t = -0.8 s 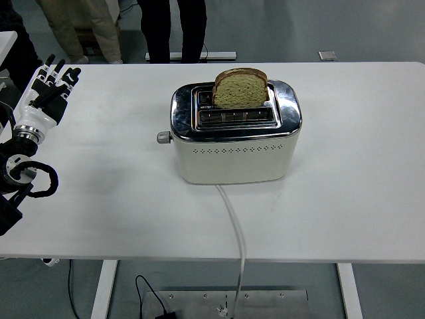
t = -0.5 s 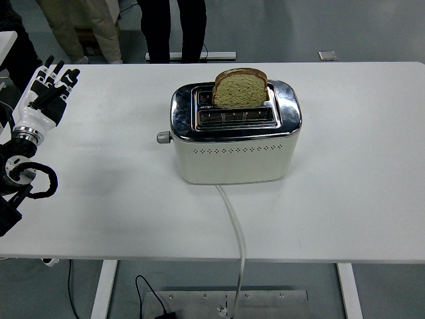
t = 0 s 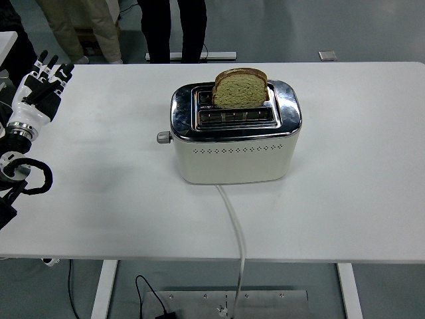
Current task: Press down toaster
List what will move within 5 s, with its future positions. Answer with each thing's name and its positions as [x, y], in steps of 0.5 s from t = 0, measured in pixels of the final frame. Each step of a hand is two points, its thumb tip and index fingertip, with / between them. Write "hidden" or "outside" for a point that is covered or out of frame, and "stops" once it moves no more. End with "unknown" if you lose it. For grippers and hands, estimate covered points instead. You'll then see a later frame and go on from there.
white and black robot hand: [72, 66]/[64, 64] [67, 57]/[59, 55] [80, 73]/[68, 63] [85, 95]/[69, 76] [91, 115]/[79, 77] [97, 150]/[106, 94] [103, 171]/[123, 114] [111, 184]/[138, 129] [121, 185]/[148, 130] [126, 189]/[153, 135] [128, 193]/[156, 140]

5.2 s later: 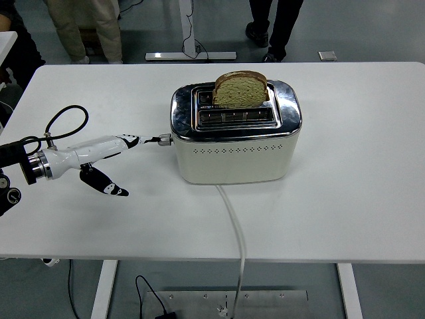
slice of bread: [240, 94] [240, 100] [240, 107] [240, 103] [239, 89] stops
silver toaster lever: [165, 140] [166, 143] [167, 149] [167, 148] [164, 137] stops
white and black robot hand: [128, 194]/[156, 140] [129, 197]/[157, 144] [133, 203]/[160, 151] [131, 206]/[158, 155] [129, 201]/[151, 149] [121, 173]/[129, 123] [108, 129]/[93, 90] [88, 97]/[70, 76] [80, 86]/[64, 84] [92, 87]/[78, 86] [103, 88]/[92, 89]

